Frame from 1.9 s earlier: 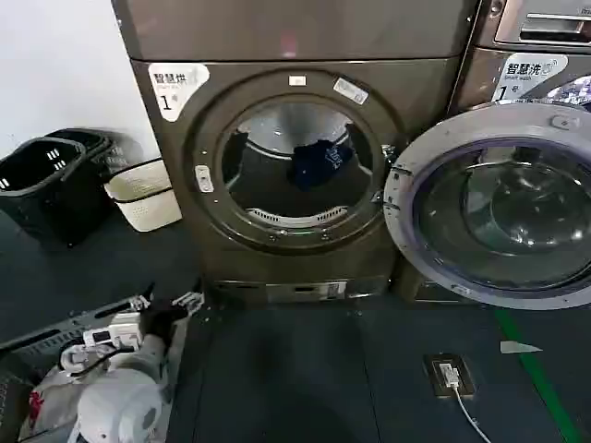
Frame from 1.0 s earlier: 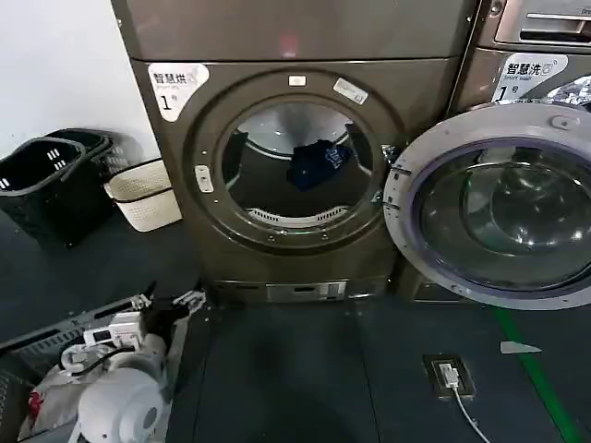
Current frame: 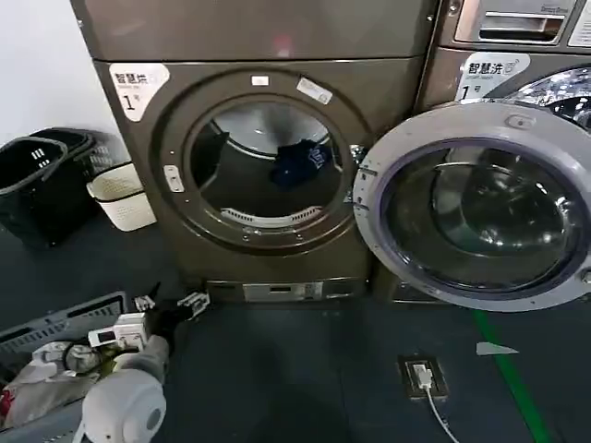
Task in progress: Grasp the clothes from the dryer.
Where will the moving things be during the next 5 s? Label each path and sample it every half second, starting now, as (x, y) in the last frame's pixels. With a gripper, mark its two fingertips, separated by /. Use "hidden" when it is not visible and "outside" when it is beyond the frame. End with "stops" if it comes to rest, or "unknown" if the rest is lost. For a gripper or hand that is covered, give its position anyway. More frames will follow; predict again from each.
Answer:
dark blue garment: (300, 163) (289, 164) (278, 164) (268, 164) (268, 165) (269, 168) (271, 171) (270, 176) (270, 184) (265, 192) (262, 201)
black two-finger gripper: (160, 281)/(205, 279) (159, 279)/(205, 276) (159, 276)/(205, 274) (160, 273)/(206, 271) (164, 267)/(209, 265) (167, 264)/(212, 263) (170, 262)/(214, 262) (171, 261)/(216, 261) stops

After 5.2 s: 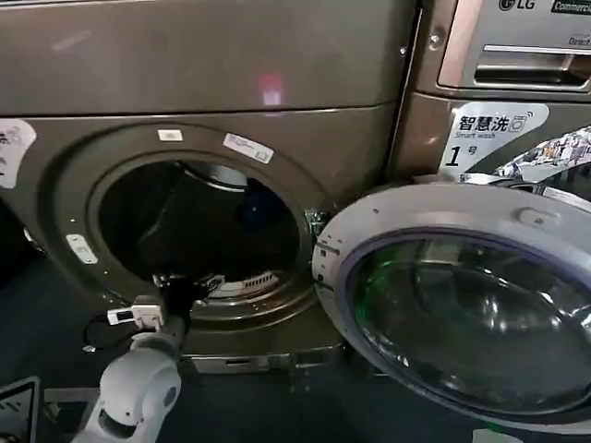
black two-finger gripper: (174, 259)/(220, 259) (175, 259)/(221, 259) (175, 258)/(222, 258) (176, 258)/(223, 258) (177, 257)/(223, 257) (177, 257)/(223, 257) (181, 253)/(226, 254) (189, 245)/(229, 249) (195, 242)/(232, 246) stops

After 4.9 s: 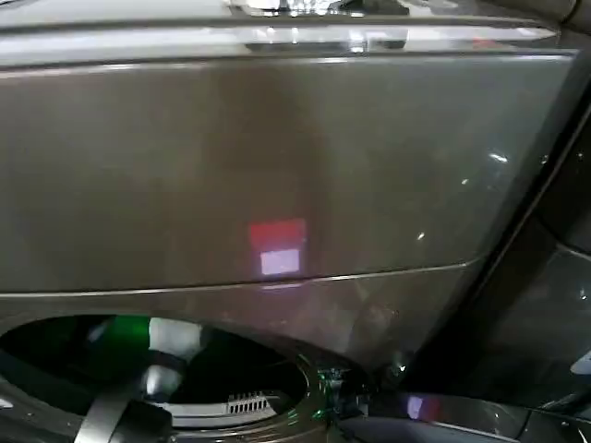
black two-finger gripper: (197, 240)/(229, 244) (196, 236)/(226, 240) (197, 234)/(225, 238) (200, 232)/(227, 236) (203, 231)/(229, 234) (206, 231)/(231, 234) (210, 232)/(226, 234) (218, 232)/(223, 233) (219, 231)/(223, 232) (214, 231)/(218, 232) (213, 233)/(217, 234)

